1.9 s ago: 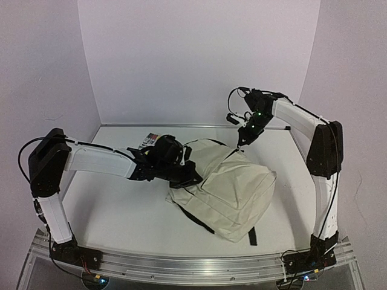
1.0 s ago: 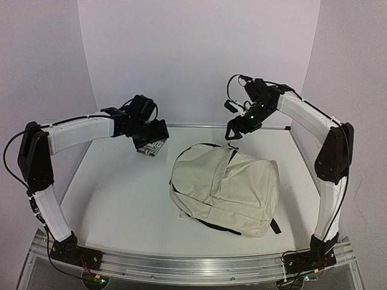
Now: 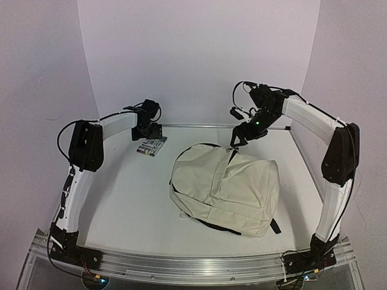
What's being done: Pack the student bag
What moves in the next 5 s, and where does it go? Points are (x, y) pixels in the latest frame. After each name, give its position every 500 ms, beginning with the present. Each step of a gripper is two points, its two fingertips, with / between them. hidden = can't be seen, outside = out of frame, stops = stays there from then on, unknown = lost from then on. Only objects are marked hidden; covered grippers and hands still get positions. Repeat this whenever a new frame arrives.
cream backpack: (226, 189) (226, 189) (226, 189) (226, 189) (231, 185) (244, 178) (250, 173) stops
pack of coloured markers: (152, 145) (150, 150) (156, 167) (159, 178) (159, 178) (160, 178) (162, 178) (173, 181) (177, 179) stops
robot's left gripper: (139, 138)/(158, 137) (137, 157)/(149, 156) (151, 196)/(164, 194) (138, 193)/(155, 187) (138, 171)/(156, 163) (144, 173)/(160, 165) (149, 176)/(160, 172) (156, 192)/(168, 187) (165, 183)/(172, 175) (171, 175)/(175, 169) (178, 187)/(182, 181)
robot's right gripper: (232, 145)/(247, 139) (234, 142)/(249, 136) (217, 146)/(230, 142) (187, 176)/(198, 173) (195, 184)/(204, 179) (208, 162)/(219, 156) (182, 177)/(194, 175) (182, 185)/(195, 184) (181, 187)/(191, 186) (181, 189)/(189, 190) (183, 188)/(191, 189)

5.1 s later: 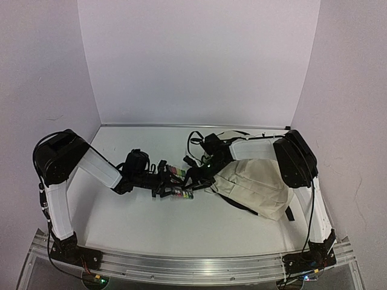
cream backpack: (251, 174) (251, 174) (251, 174) (251, 174) (251, 174) (251, 174) (251, 174) (251, 174) (247, 177) (237, 186) (233, 192)
pack of coloured markers: (178, 182) (177, 184) (179, 159) (185, 141) (187, 134) (189, 134) (192, 134) (189, 139) (186, 142) (185, 151) (189, 175)
robot's left gripper: (180, 190)/(184, 183) (178, 191)/(180, 190) (177, 171)/(179, 170) (185, 148)/(186, 147) (187, 144)/(190, 139) (179, 132)/(181, 127) (187, 133)/(187, 132) (185, 139)/(185, 138) (182, 140)/(182, 139) (180, 144)/(181, 142) (194, 167)/(196, 166)
robot's right gripper: (183, 189)/(191, 190) (183, 188)/(192, 188) (189, 150)/(199, 155) (198, 132)/(203, 142) (199, 137)/(199, 138) (201, 134)/(202, 135) (203, 137)/(204, 138) (240, 121)/(257, 125) (238, 140)/(251, 141) (198, 155)/(208, 154) (237, 139)/(248, 137)

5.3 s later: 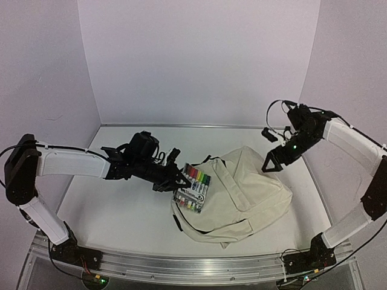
cream backpack: (230, 196) (226, 190) (220, 184) stops
pack of coloured markers: (192, 188) (185, 180) (174, 173) (173, 173) (171, 173) (171, 172) (170, 172) (170, 172) (170, 172) (174, 169) (180, 165)
robot's left gripper: (188, 187)/(190, 186) (176, 178)/(177, 176) (170, 172)/(172, 171) (168, 172)/(170, 171) stops
robot's right gripper: (263, 170)/(275, 162) (257, 189)/(268, 181) (244, 150)/(257, 142) (227, 161)/(235, 154) (215, 169)/(225, 161) (225, 162)/(234, 155) (224, 165)/(232, 158) (215, 175)/(226, 166) (222, 169)/(224, 167) (232, 160)/(237, 157) (231, 165)/(232, 164)

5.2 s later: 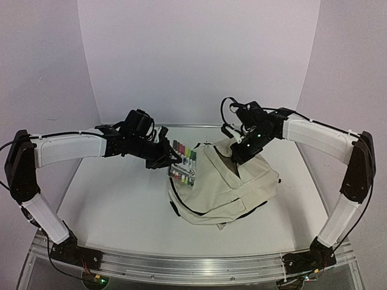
cream backpack: (222, 182) (222, 181) (222, 182) (218, 181) (216, 181) (215, 181) (215, 182) (215, 182) (215, 182) (215, 182) (209, 188)
pack of coloured markers: (183, 163) (215, 165) (220, 161) (221, 158) (223, 160) (227, 161) hidden hidden hidden hidden hidden
robot's left gripper: (179, 163)/(181, 161) (214, 165)/(215, 163) (215, 159)/(217, 157) (221, 158)/(225, 153) (205, 161)/(211, 156) (225, 160)/(225, 159) (211, 168)/(220, 162) (199, 159)/(209, 155) (203, 161)/(216, 158) (203, 163)/(211, 161) (201, 164)/(202, 164)
robot's right gripper: (234, 160)/(234, 159) (237, 153)/(237, 153) (234, 156)/(234, 156) (226, 152)/(226, 152) (224, 153)/(224, 153) (224, 153)/(224, 153) (217, 153)/(226, 152) (222, 158)/(227, 157) (227, 165)/(228, 165) (227, 166)/(230, 166) (218, 171)/(221, 171)

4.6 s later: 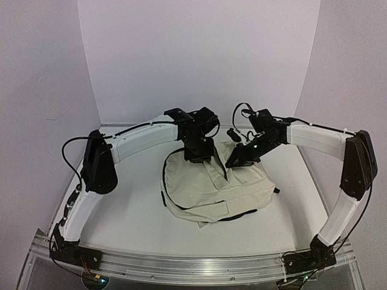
cream backpack: (215, 182) (207, 189) stops
robot's left gripper: (204, 163)/(209, 162) (200, 164)/(201, 164) (193, 159)/(202, 155) (185, 139)/(196, 133) (195, 145)/(204, 139) (200, 148)/(208, 142) (204, 148)/(213, 142) (201, 150)/(211, 146) (206, 150)/(207, 150) (207, 139)/(207, 139) (207, 150)/(207, 150)
robot's right gripper: (227, 166)/(230, 166) (215, 173)/(218, 173) (213, 151)/(221, 153) (213, 149)/(222, 151) (215, 160)/(222, 159) stops

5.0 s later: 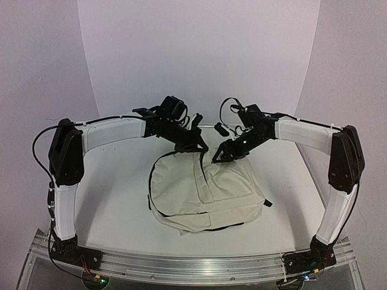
cream backpack: (204, 191) (207, 198) (207, 200) stops
robot's left gripper: (208, 151)/(208, 151) (209, 165)/(209, 165) (207, 170)/(216, 170) (183, 154)/(194, 149) (178, 158)/(191, 153) (178, 159)/(191, 154) (178, 160)/(192, 154) (179, 160)/(192, 154) (185, 161)/(199, 156) (191, 162)/(192, 161) (187, 164)/(195, 161)
robot's right gripper: (214, 162)/(222, 160) (211, 164)/(219, 162) (213, 165)/(221, 163) (211, 172)/(219, 169) (205, 172)/(213, 170) (204, 171)/(212, 170) (203, 169)/(213, 169) (201, 172)/(208, 171) (206, 171)/(206, 171) (209, 174)/(209, 174) (209, 175)/(209, 175)

